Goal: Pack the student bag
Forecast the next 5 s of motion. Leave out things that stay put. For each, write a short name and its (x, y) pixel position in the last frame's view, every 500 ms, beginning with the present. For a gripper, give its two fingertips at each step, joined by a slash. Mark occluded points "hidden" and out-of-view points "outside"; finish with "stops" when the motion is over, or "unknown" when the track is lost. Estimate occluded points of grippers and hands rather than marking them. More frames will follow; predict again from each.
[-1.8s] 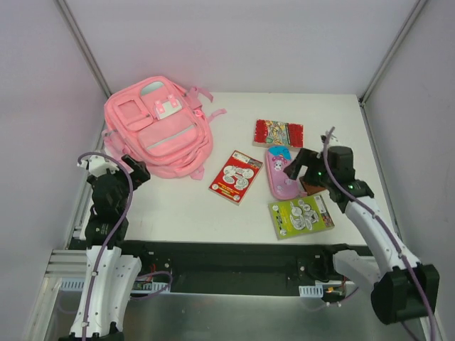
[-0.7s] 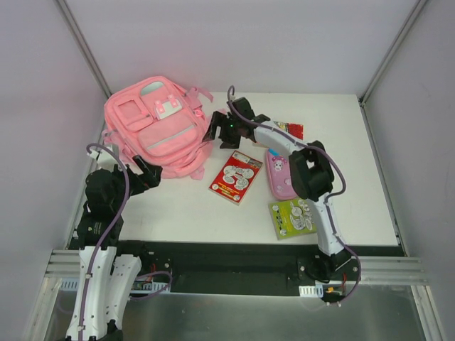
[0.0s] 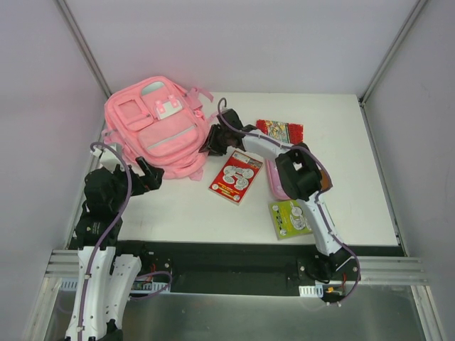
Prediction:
pink backpack: (158, 127) (160, 151) (172, 160) (185, 164) (186, 166) (183, 166) (181, 167) (177, 166) (177, 164) (179, 162) (183, 161)
red book with white circles: (236, 177) (236, 177) (246, 178) (258, 180) stops
robot's left gripper: (139, 173)/(162, 168) (139, 172)/(163, 167) (146, 172)/(169, 168) (158, 170)/(181, 171) (162, 174)/(184, 175) (161, 180)/(184, 180) (160, 179)/(183, 180) (154, 178)/(178, 177) (151, 187)/(175, 182) (152, 205)/(174, 194) (150, 198)/(156, 194)
robot's right gripper: (201, 152)/(206, 154) (203, 182)/(203, 182) (227, 198)/(227, 198) (233, 195)/(248, 201) (232, 174)/(246, 179) (223, 179)/(237, 183) (220, 187)/(220, 187) (219, 179)/(219, 179) (223, 169)/(223, 169) (224, 166)/(224, 166) (237, 161)/(237, 161)

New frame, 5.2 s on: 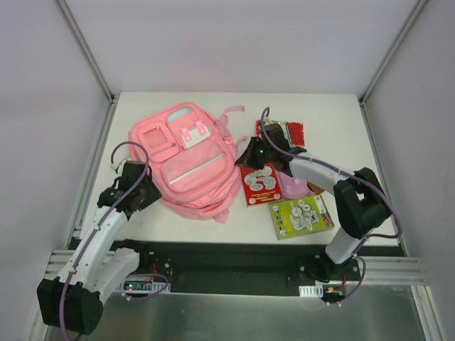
robot's left gripper: (151, 199)/(158, 194) (152, 198)/(158, 193) (153, 196)/(157, 194) (156, 192)/(157, 192) (159, 192)/(159, 191) (160, 192)/(161, 192) (162, 192)/(162, 192) (161, 191)/(162, 191) (158, 190)/(158, 190) (150, 189)/(150, 189) (145, 182)/(145, 181)
robot's right gripper: (236, 163)/(236, 163) (235, 163)/(235, 163) (235, 164)/(235, 164) (233, 166)/(233, 166) (230, 167)/(245, 175) (222, 184)/(236, 192) (221, 190)/(224, 192) (222, 187)/(222, 187) (224, 181)/(224, 181) (225, 179)/(226, 179) (227, 177)/(227, 177)

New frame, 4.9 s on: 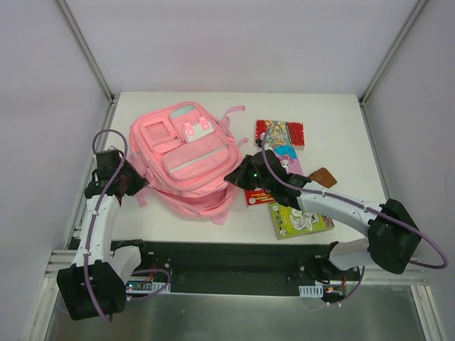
robot's left gripper: (145, 181)/(145, 181) (143, 182)/(143, 181) (141, 184)/(144, 181) (139, 179)/(156, 166) (177, 200)/(191, 189) (179, 200)/(193, 183) (184, 190)/(187, 186) (181, 178)/(182, 177) (175, 178)/(185, 169) (176, 172)/(197, 179) (184, 168)/(201, 187)
robot's right gripper: (226, 178)/(227, 178) (227, 177)/(227, 177) (227, 177)/(227, 177) (226, 179)/(226, 179) (224, 176)/(224, 176) (222, 177)/(222, 177) (218, 177)/(219, 177) (217, 178)/(223, 179) (217, 171)/(217, 171) stops

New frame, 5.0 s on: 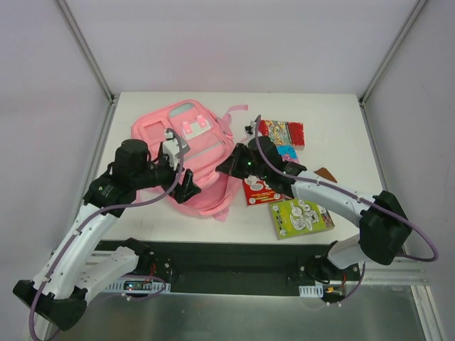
pink backpack: (186, 156) (186, 156) (186, 156) (186, 156) (187, 157) (183, 158) (178, 159) (178, 161) stops
robot's left gripper: (186, 169)/(202, 189) (204, 171)/(218, 193) (204, 172)/(218, 191) (204, 170)/(214, 179) (211, 171)/(212, 172) (200, 165)/(201, 166) (193, 160)/(193, 160) stops
robot's right gripper: (217, 168)/(217, 168) (218, 167)/(218, 167) (218, 168)/(218, 168) (219, 166)/(219, 166) (221, 164)/(221, 164) (222, 155)/(236, 160) (278, 171)/(296, 183) (306, 199)/(321, 219) (301, 218)/(313, 238) (303, 220)/(310, 233) (308, 222)/(308, 222)

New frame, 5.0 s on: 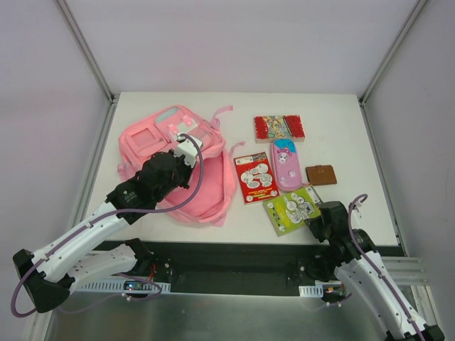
green book: (295, 210) (297, 211) (300, 217) (300, 217) (300, 217) (300, 218) (301, 218) (301, 219) (301, 221) stops
robot's left gripper: (193, 163)/(193, 164) (193, 164)/(194, 165) (192, 162)/(204, 171) (235, 163)/(250, 183) (273, 189)/(283, 203) (281, 208)/(292, 218) (280, 212)/(291, 221) (282, 217)/(292, 225) (282, 218)/(292, 225) (281, 218)/(291, 225) (275, 211)/(285, 216)
robot's right gripper: (308, 222)/(308, 223) (315, 206)/(315, 206) (307, 192)/(322, 206) (316, 203)/(332, 223) (310, 213)/(324, 233) (309, 216)/(322, 236) (302, 218)/(315, 238) (300, 217)/(313, 237) (299, 219)/(312, 238) (298, 224)/(310, 245) (295, 226)/(307, 248)

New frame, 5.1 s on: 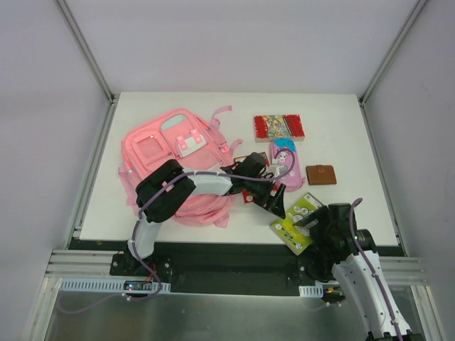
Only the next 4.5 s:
green book: (300, 224) (300, 224) (300, 224) (300, 224) (300, 224) (299, 222) (299, 220) (298, 219) (302, 207) (307, 195)
robot's left gripper: (276, 210)/(286, 216) (282, 214)/(292, 220) (283, 218)/(292, 224) (283, 218)/(292, 225) (283, 218)/(292, 224) (283, 218)/(291, 225) (278, 218)/(287, 225) (278, 220)/(288, 228) (274, 205)/(284, 213) (246, 177)/(264, 191)
robot's right gripper: (296, 225)/(307, 247) (298, 224)/(310, 245) (297, 224)/(309, 245) (296, 224)/(308, 244) (295, 224)/(307, 243) (294, 224)/(305, 243) (291, 220)/(299, 237) (293, 224)/(297, 233) (297, 228)/(300, 232) (303, 212)/(306, 216)

